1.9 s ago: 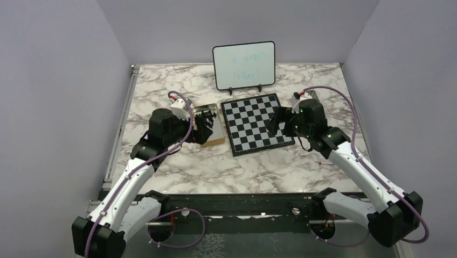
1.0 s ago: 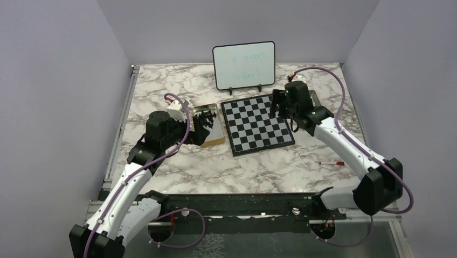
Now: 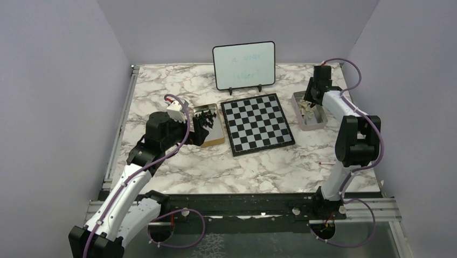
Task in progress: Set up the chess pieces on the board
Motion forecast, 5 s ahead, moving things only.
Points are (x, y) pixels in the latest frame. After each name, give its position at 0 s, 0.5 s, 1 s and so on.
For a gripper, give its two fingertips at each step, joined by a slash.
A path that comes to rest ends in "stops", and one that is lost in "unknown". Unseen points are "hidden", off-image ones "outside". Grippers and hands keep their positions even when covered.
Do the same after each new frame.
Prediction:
white chess piece: (311, 108) (311, 108) (311, 108) (311, 108) (311, 108) (311, 107) (313, 100) (295, 96) (273, 96) (260, 95) (261, 98)
robot's right gripper: (308, 98)/(314, 100) (309, 99)/(315, 101) (309, 102)/(315, 103) (308, 103)/(313, 104) (309, 103)/(312, 104) (309, 105)/(311, 105) (312, 97)/(313, 98) (293, 92)/(294, 92) (271, 92)/(272, 92) (258, 91)/(259, 91) (260, 96)/(261, 96)

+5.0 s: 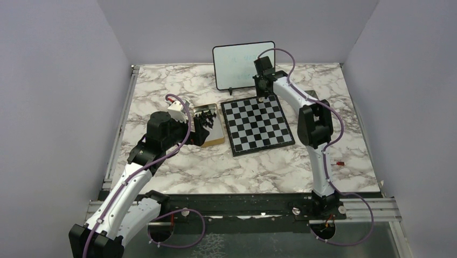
robot's right gripper: (260, 96)/(261, 96) (260, 96)/(261, 96) (260, 96)/(261, 96) (259, 96)/(261, 96) (257, 97)/(261, 96) (256, 98)/(262, 97) (256, 100)/(262, 99) (255, 100)/(261, 99) (254, 100)/(263, 99) (271, 88)/(277, 87) (301, 94)/(305, 95)

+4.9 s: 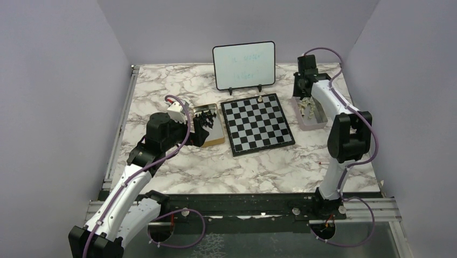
white chess piece: (301, 101) (301, 101) (301, 101) (301, 101) (301, 101) (302, 99) (302, 95) (287, 94) (273, 96) stops
robot's right gripper: (297, 95)/(301, 95) (302, 96)/(306, 96) (299, 97)/(304, 98) (299, 99)/(303, 100) (300, 99)/(302, 99) (302, 97)/(304, 97) (304, 91)/(305, 91) (283, 91)/(284, 91) (272, 93)/(273, 93) stops

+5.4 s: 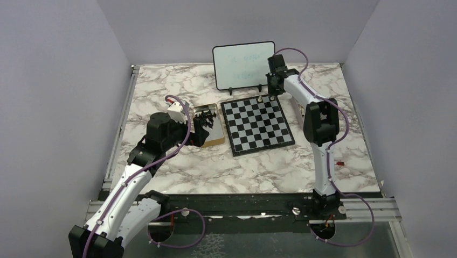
white chess piece: hidden hidden (308, 114) (308, 114) (308, 114) (308, 114) (308, 114) (308, 113) (309, 110) (309, 103) (294, 96)
robot's left gripper: (190, 128)/(209, 132) (190, 128)/(209, 132) (190, 128)/(209, 132) (195, 133)/(212, 136) (201, 132)/(218, 137) (199, 130)/(216, 135) stops
robot's right gripper: (272, 95)/(274, 94) (269, 94)/(275, 93) (279, 92)/(285, 92) (304, 105)/(309, 105) (311, 110)/(317, 111) (309, 111)/(315, 113) (310, 111)/(314, 112) (312, 112)/(313, 112) (313, 112)/(313, 112) (313, 100)/(313, 100) (296, 91)/(296, 91)

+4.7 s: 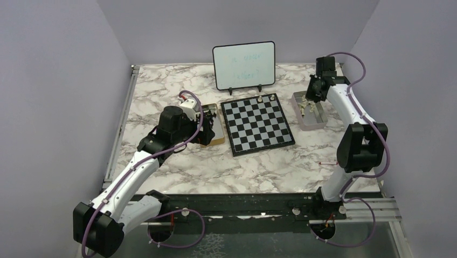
white chess piece: (309, 100) (283, 93) (268, 93) (267, 94) (266, 97) stops
robot's right gripper: (309, 99)/(309, 99) (283, 90)/(283, 90) (269, 89)/(269, 89) (268, 92)/(268, 92) (268, 94)/(268, 94) (267, 96)/(267, 96) (265, 95)/(268, 95) (267, 91)/(271, 91) (295, 90)/(298, 91) (309, 100)/(313, 101) (312, 101)/(316, 102)

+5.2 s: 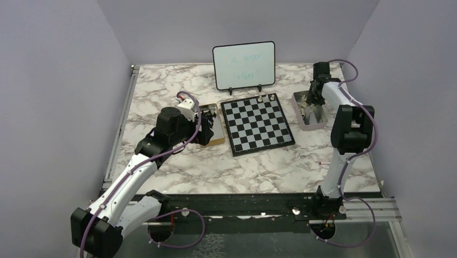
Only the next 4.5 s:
white chess pawn: (311, 109) (311, 109) (311, 109) (311, 108) (304, 104) (279, 100) (273, 102) stops
robot's right gripper: (311, 104)/(315, 105) (311, 107)/(315, 108) (312, 108)/(313, 108) (312, 108)/(313, 108) (303, 102)/(305, 103) (279, 97)/(280, 97) (274, 100)/(275, 100) stops

